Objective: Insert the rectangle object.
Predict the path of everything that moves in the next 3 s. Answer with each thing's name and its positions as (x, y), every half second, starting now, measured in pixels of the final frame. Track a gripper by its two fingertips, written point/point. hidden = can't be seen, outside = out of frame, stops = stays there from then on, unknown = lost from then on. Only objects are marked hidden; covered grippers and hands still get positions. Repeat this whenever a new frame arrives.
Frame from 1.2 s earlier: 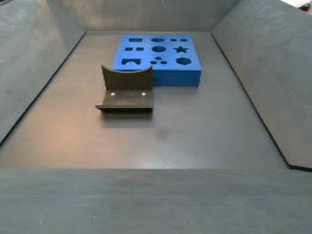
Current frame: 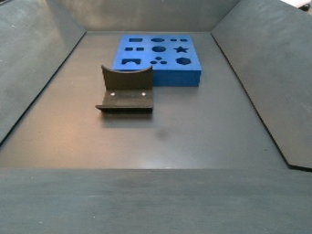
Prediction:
light blue rectangular peg: hidden hidden hidden (150, 7) (147, 13) (144, 20) (140, 27)
robot gripper: outside outside outside (151, 3)/(151, 1) (148, 11)/(148, 8) (144, 20)/(144, 17) (140, 29)/(140, 25)

